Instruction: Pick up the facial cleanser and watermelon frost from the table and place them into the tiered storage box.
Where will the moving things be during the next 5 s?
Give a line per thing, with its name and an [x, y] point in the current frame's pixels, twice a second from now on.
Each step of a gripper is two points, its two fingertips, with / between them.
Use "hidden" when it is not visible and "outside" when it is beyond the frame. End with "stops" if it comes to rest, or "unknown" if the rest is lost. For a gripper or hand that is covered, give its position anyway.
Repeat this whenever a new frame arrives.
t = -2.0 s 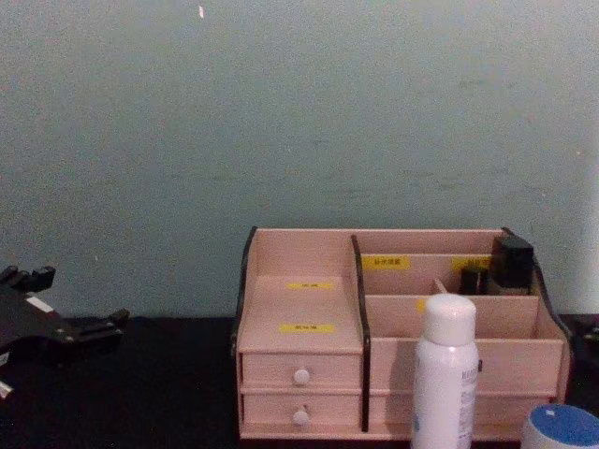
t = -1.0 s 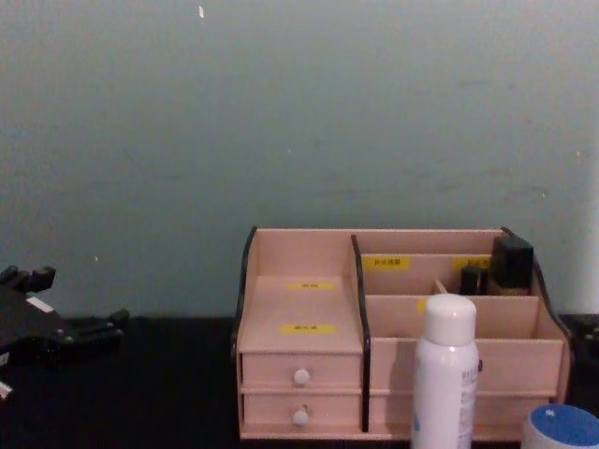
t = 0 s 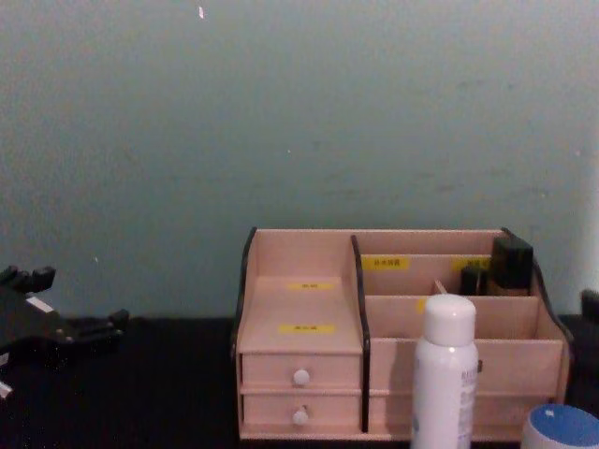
white spray bottle: [446, 389] [446, 389] [446, 389] [446, 389] [446, 389] [446, 389] [446, 389] [446, 389] [446, 389] [447, 376] [443, 264]
robot's right gripper: [586, 303]/outside [507, 366]/[564, 311] [466, 400]/[522, 349] [442, 397]/[497, 352] [421, 389]/[477, 348] [413, 393]/[468, 353] [411, 393]/[466, 353] [418, 387]/[459, 358] [422, 384]/[455, 360] [424, 373]/[456, 348] [426, 251]/[458, 237]

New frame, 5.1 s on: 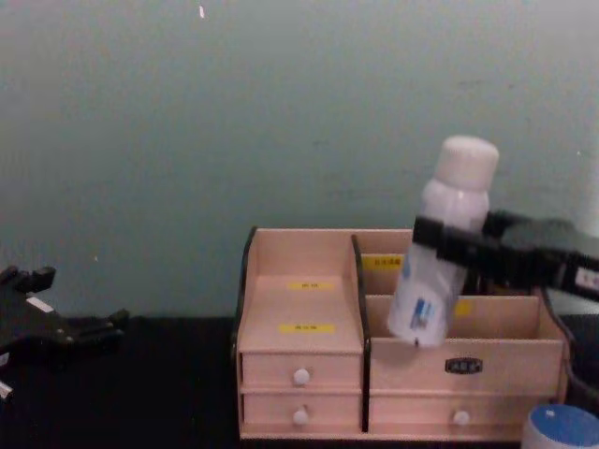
white spray bottle: [443, 241] [436, 230] [428, 218] [421, 207] [416, 234] [412, 253] [409, 261] [407, 263] [406, 264] [409, 265] [410, 263]
robot's right gripper: [424, 225]/[456, 213] [420, 171]/[455, 162] [410, 174]/[445, 167] [405, 195]/[438, 188] [397, 227]/[429, 219] [393, 246]/[424, 238] [391, 257]/[422, 249] [390, 261]/[421, 253] [389, 261]/[422, 252] [379, 265]/[432, 251] [382, 249]/[435, 237]

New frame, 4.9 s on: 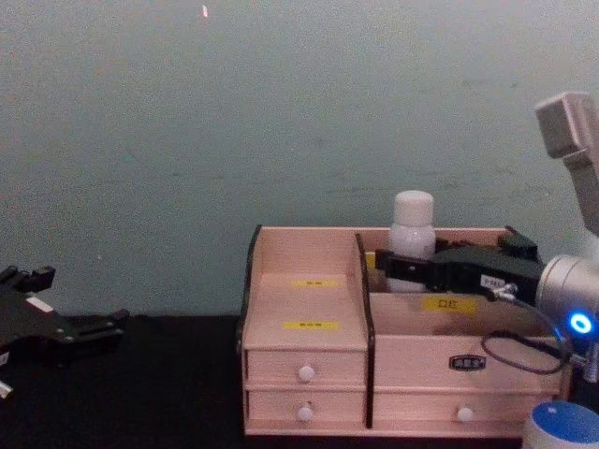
robot's right gripper: [382, 258]/[435, 244] [389, 211]/[443, 200] [447, 187]/[502, 173] [528, 260]/[580, 237] [572, 382]/outside [572, 439]/outside [562, 438]/outside [551, 447]/outside [548, 447]/outside stops

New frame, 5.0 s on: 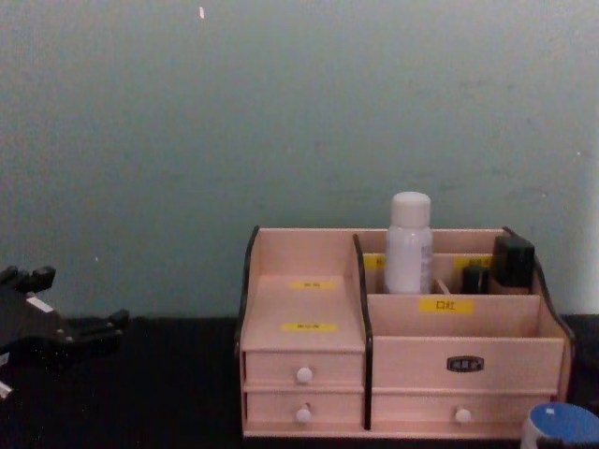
clear jar with blue lid: [560, 446] [560, 446] [560, 446] [556, 445] [530, 431] [469, 377] [404, 319] [353, 281] [319, 276] [307, 279] [309, 283]
robot's right gripper: outside/[597, 412] [548, 447]/[596, 413] [553, 444]/[589, 416] [551, 447]/[587, 419] [526, 428]/[558, 397] [463, 366]/[493, 336] [390, 301]/[422, 276] [341, 264]/[374, 244] [311, 259]/[345, 242] [295, 261]/[330, 247] [298, 266]/[333, 254]

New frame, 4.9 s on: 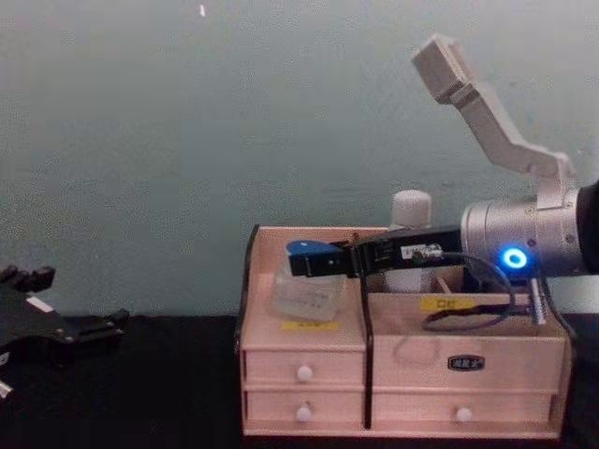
robot's right gripper: [297, 265]/[333, 252] [296, 273]/[332, 261] [296, 276]/[331, 263] [294, 279]/[334, 265] [290, 281]/[340, 263] [301, 239]/[352, 224] [397, 262]/[442, 247] outside outside outside outside

